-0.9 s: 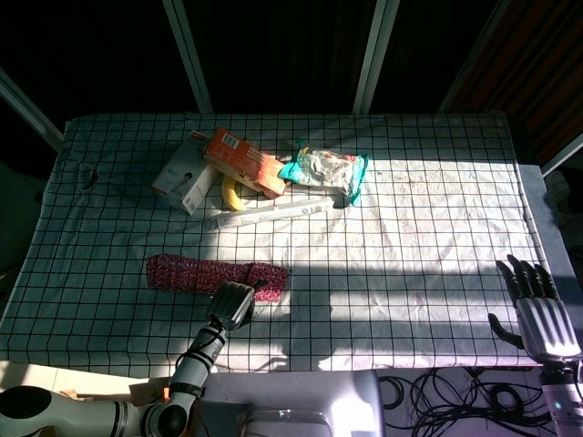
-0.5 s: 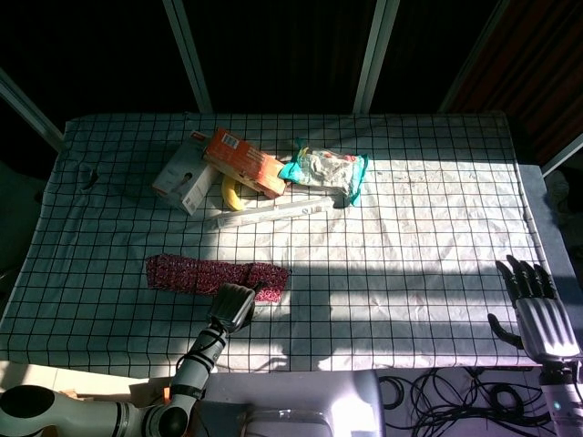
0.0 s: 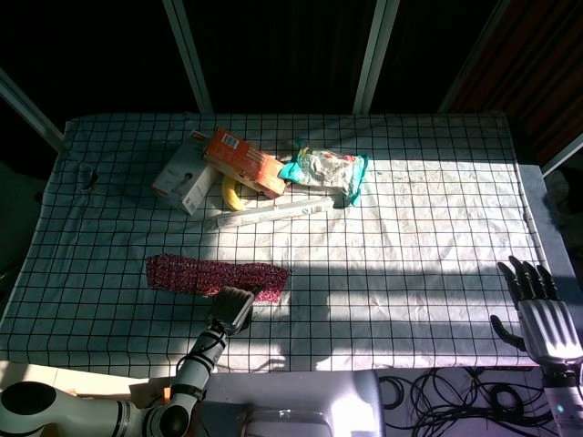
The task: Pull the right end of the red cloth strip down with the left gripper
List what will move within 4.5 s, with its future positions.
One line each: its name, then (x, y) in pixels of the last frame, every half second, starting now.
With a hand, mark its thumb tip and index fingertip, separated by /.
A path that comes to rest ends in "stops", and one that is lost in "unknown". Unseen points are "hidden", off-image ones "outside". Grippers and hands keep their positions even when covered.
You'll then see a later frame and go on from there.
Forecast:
red patterned playing card: (271, 284) (270, 304) (268, 327) (267, 337) (267, 337) (267, 337) (267, 337) (267, 337) (267, 337) hidden
red patterned playing card: (265, 282) (263, 290) (264, 296) (265, 298) (265, 298) (268, 300) (280, 306) (292, 318) (302, 330) (302, 330)
left robot hand: (250, 320)/(261, 287) (246, 335)/(259, 308) (241, 351)/(256, 327) (238, 353)/(261, 319) (245, 334)/(264, 296) (248, 331)/(265, 299) (256, 340)/(276, 306) (266, 354)/(286, 319) (276, 359)/(298, 325) (281, 354)/(303, 315)
right robot hand: (493, 316)/(499, 263) (509, 312)/(523, 258) (514, 310)/(530, 256) (511, 311)/(527, 258) (515, 310)/(531, 256) (519, 310)/(537, 256) (524, 310)/(543, 255) (529, 308)/(552, 254) stops

